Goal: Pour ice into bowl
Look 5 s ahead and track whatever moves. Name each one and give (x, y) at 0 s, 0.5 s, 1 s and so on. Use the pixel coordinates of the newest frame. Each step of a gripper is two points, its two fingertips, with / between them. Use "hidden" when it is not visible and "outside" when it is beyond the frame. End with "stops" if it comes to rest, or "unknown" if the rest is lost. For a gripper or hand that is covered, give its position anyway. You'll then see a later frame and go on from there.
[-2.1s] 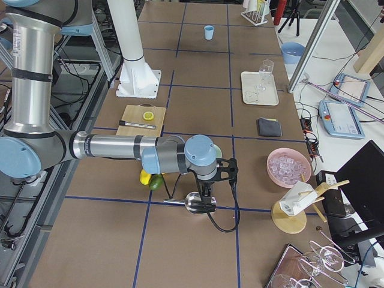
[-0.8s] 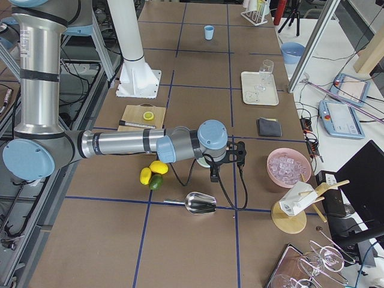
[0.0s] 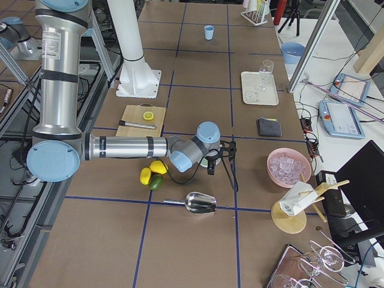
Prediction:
pale green bowl: (209, 155) (210, 150) (212, 144) (213, 138) (214, 112) (215, 85) (214, 68) (210, 67) stops
robot's left gripper: outside/(216, 3) outside/(216, 4) (216, 4)/(214, 9) (211, 14)/(210, 18) (206, 19)/(206, 23) (203, 24)/(203, 28) (205, 26)/(204, 31) (208, 27)/(208, 33) (210, 30)/(210, 35) stops
robot's right gripper: (214, 154)/(212, 171) (209, 158)/(206, 173) (206, 161)/(205, 166) (209, 152)/(209, 153) (218, 111)/(217, 112) (215, 82)/(215, 83) (208, 74)/(208, 74) (205, 74)/(204, 74) stops

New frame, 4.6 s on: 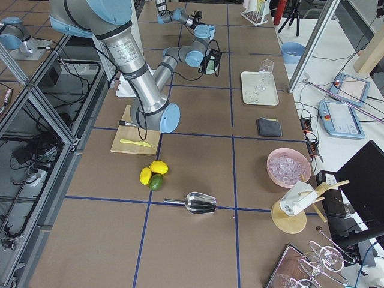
light blue cup: (210, 32) (213, 30) (215, 27) (217, 23) (218, 23) (217, 29) (215, 38) (211, 41) stops
robot's left gripper: (211, 30)/(210, 37) (213, 30)/(213, 35) (217, 25)/(216, 29) (219, 22)/(218, 26) (220, 22)/(219, 28) (222, 24)/(221, 31) (219, 34)/(217, 42) (213, 39)/(211, 48) (213, 39)/(211, 48) (214, 39)/(212, 47) (215, 38)/(213, 45)
robot's right gripper: (204, 73)/(204, 73) (204, 72)/(204, 73) (204, 70)/(204, 70) (204, 70)/(204, 71) (208, 61)/(205, 68) (211, 68)/(207, 80) (208, 77)/(204, 90) stops

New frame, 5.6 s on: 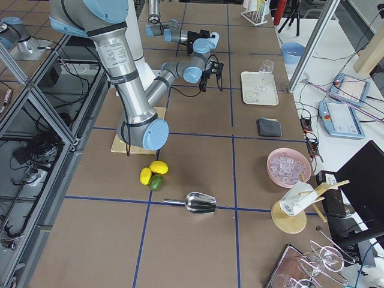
light blue cup: (213, 40) (213, 39) (213, 38) (214, 38) (213, 38) (213, 39) (213, 40) (215, 38) (217, 36) (220, 33) (221, 33)
robot's left gripper: (215, 37)/(213, 42) (216, 35)/(214, 40) (216, 35)/(214, 39) (215, 35)/(214, 39) (215, 37)/(212, 41) (215, 38)/(211, 44) (218, 37)/(213, 45) (218, 39)/(214, 47) (221, 33)/(219, 41) (222, 30)/(220, 37) (222, 31)/(221, 37)
robot's right gripper: (208, 79)/(204, 91) (208, 79)/(204, 91) (208, 78)/(204, 91) (208, 78)/(204, 90) (208, 78)/(204, 90) (208, 78)/(204, 90) (206, 75)/(203, 87) (207, 69)/(204, 81) (208, 62)/(204, 73) (207, 63)/(204, 73) (205, 66)/(203, 72)

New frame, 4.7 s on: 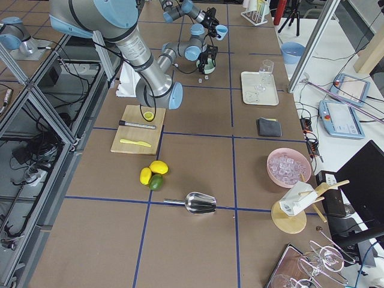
light blue cup: (221, 32) (220, 33) (219, 32) (217, 32) (214, 32) (211, 33) stops
pale green bowl: (206, 66) (206, 65) (208, 61) (210, 62) (210, 72) (210, 82) (210, 95) (211, 109) (211, 124) (209, 139) (206, 153)
robot's left gripper: (222, 30)/(221, 37) (222, 31)/(221, 38) (221, 31)/(220, 37) (218, 27)/(217, 32) (217, 26)/(217, 30) (213, 31)/(213, 35) (211, 32)/(210, 37) (209, 29)/(207, 35) (205, 27)/(203, 34) (202, 25)/(198, 31) (202, 24)/(198, 31)
robot's right gripper: (206, 64)/(203, 73) (204, 68)/(203, 70) (204, 68)/(204, 68) (208, 61)/(208, 61) (206, 74)/(206, 74) (207, 88)/(207, 88) (210, 104)/(210, 104) (211, 122)/(211, 123) (211, 133)/(211, 133) (210, 146)/(210, 147) (204, 162)/(204, 163)

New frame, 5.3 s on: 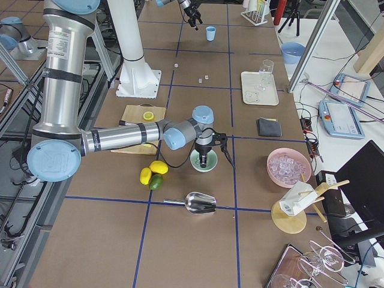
robot's left gripper: (202, 24)/(198, 30) (210, 16)/(204, 23) (218, 7)/(212, 13) outside outside outside/(214, 0) outside stops
robot's right gripper: (203, 161)/(203, 166) (205, 158)/(206, 173) (205, 165)/(208, 184) (199, 171)/(201, 191) (196, 175)/(198, 196) (196, 179)/(196, 200) (195, 180)/(194, 202) (201, 175)/(200, 197) stops

